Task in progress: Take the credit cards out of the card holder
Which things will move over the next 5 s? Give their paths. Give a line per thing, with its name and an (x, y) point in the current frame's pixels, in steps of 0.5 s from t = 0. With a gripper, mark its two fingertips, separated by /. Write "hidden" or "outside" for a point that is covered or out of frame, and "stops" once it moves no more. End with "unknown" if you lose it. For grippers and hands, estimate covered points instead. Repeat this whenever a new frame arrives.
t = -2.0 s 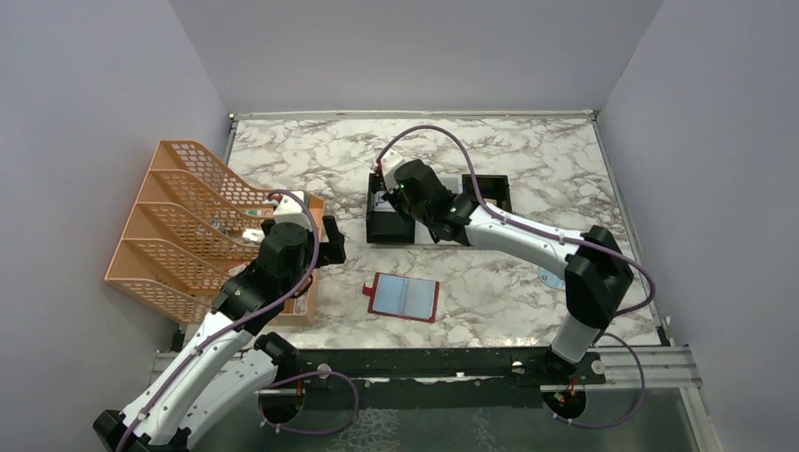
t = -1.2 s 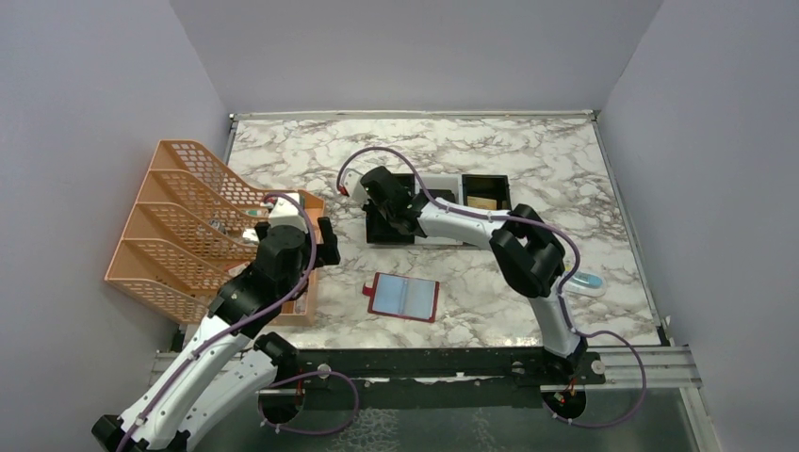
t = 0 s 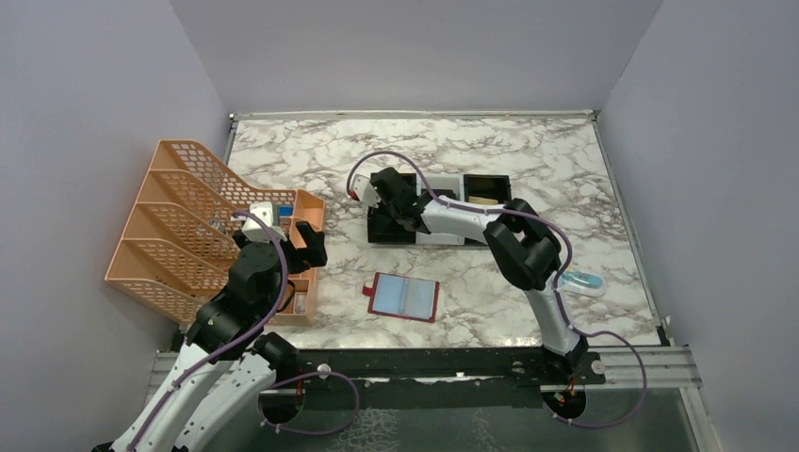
robot's left gripper: (283, 237)/(322, 232) (295, 238)/(334, 236) (363, 275)/(389, 277) (374, 289)/(399, 293) stops
robot's right gripper: (397, 205)/(400, 196) (396, 201)/(405, 193) (428, 295)/(435, 295) (423, 296)/(430, 297) (425, 298)/(432, 298) (422, 297)/(422, 297) (409, 289)/(410, 289) (410, 286)/(418, 285) (413, 282)/(427, 280) (415, 283)/(429, 281) (419, 287)/(431, 286)

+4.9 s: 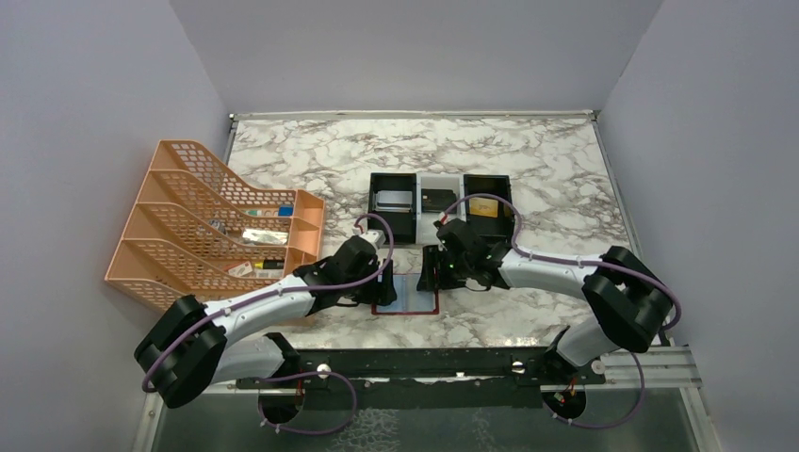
robot's left gripper: (374, 293)/(396, 296) (366, 281)/(392, 283) (374, 290)/(388, 291) (376, 292)/(386, 293) (381, 295)/(390, 296) (381, 296)/(390, 297) (382, 297)/(391, 298) (382, 298)/(391, 299) (386, 299)/(393, 300) stops
robot's right gripper: (419, 288)/(433, 287) (419, 284)/(433, 283) (413, 287)/(426, 286) (406, 286)/(418, 286) (400, 281)/(411, 281) (420, 288)/(433, 288) (423, 289)/(437, 288) (418, 289)/(431, 288) (414, 285)/(428, 285) (424, 290)/(439, 288) (407, 290)/(418, 289)

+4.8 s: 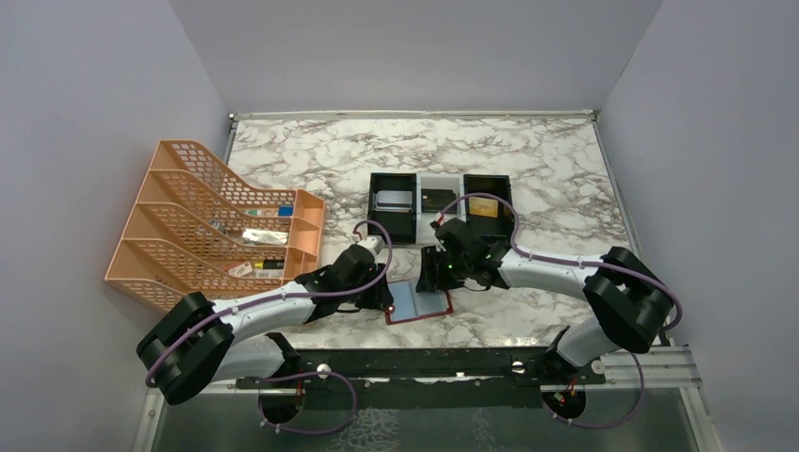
robot's left gripper: (386, 300)/(394, 301) (390, 299)/(397, 300) (390, 299)/(398, 299) (392, 300)/(399, 301) (394, 300)/(401, 301) (395, 299)/(402, 300) (394, 299)/(401, 300) (388, 300)/(398, 301) (388, 291)/(405, 291) (417, 285)/(429, 279) (419, 297)/(430, 290)
robot's right gripper: (417, 290)/(429, 288) (407, 289)/(418, 288) (428, 289)/(445, 286) (427, 291)/(438, 289) (418, 289)/(427, 287) (404, 290)/(415, 287) (406, 292)/(416, 290) (419, 296)/(429, 295) (424, 292)/(431, 292) (427, 292)/(432, 292) (434, 292)/(440, 292)

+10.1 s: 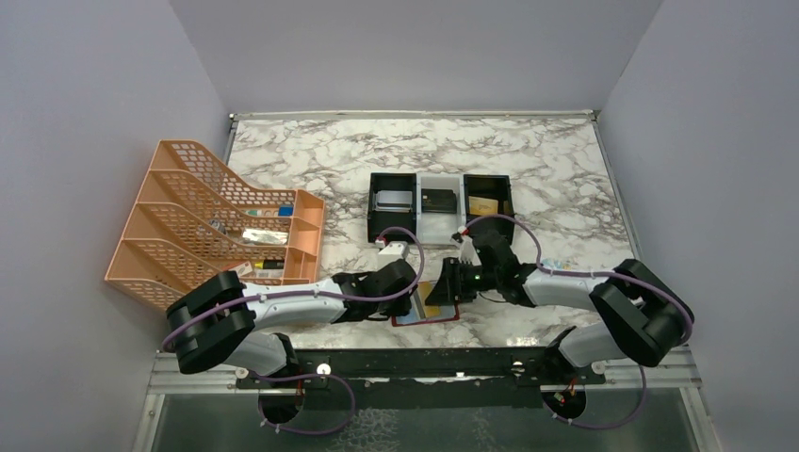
gold credit card: (427, 300) (426, 300) (425, 300) (426, 301) (428, 302) (433, 300) (442, 298) (457, 265) (475, 232) (490, 206) (495, 189)
robot's left gripper: (404, 306)/(410, 306) (406, 306)/(411, 307) (406, 307)/(411, 307) (406, 307)/(411, 308) (406, 308)/(411, 308) (405, 307)/(416, 307) (405, 307)/(416, 308) (401, 306)/(412, 307) (390, 296)/(410, 298) (383, 295)/(410, 300) (374, 290)/(407, 295)
robot's right gripper: (427, 302)/(435, 302) (425, 303)/(429, 304) (424, 302)/(425, 302) (432, 303)/(433, 303) (428, 305)/(428, 305) (434, 302)/(434, 302) (445, 299)/(445, 299) (458, 271)/(458, 271) (472, 234)/(472, 234) (488, 211)/(488, 211) (498, 190)/(498, 190)

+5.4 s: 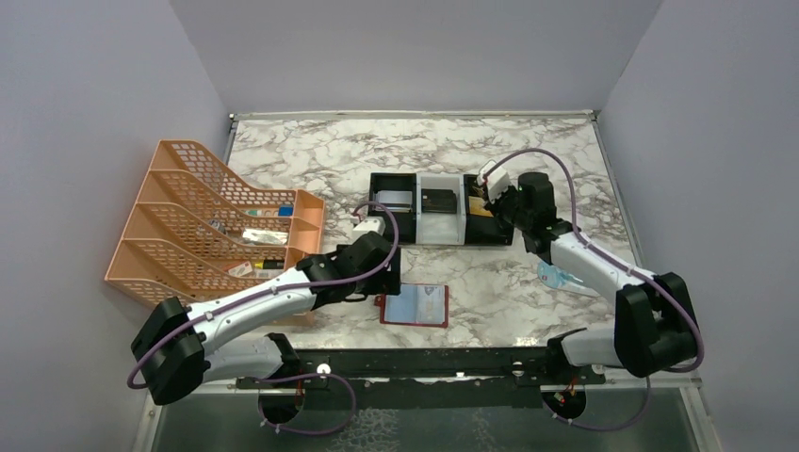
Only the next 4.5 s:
robot's left gripper: (365, 281)/(399, 282) (362, 273)/(396, 274) (363, 269)/(397, 271) (361, 270)/(395, 272) (361, 271)/(395, 273) (361, 272)/(395, 273) (361, 273)/(395, 274) (361, 273)/(395, 274) (371, 272)/(403, 273) (397, 285)/(422, 285)
robot's right gripper: (490, 202)/(490, 202) (489, 203)/(489, 203) (483, 200)/(483, 200) (479, 204)/(482, 197) (470, 188)/(478, 188) (482, 213)/(485, 214) (484, 213)/(487, 213) (483, 208)/(487, 208) (479, 205)/(489, 206) (455, 268)/(459, 268)

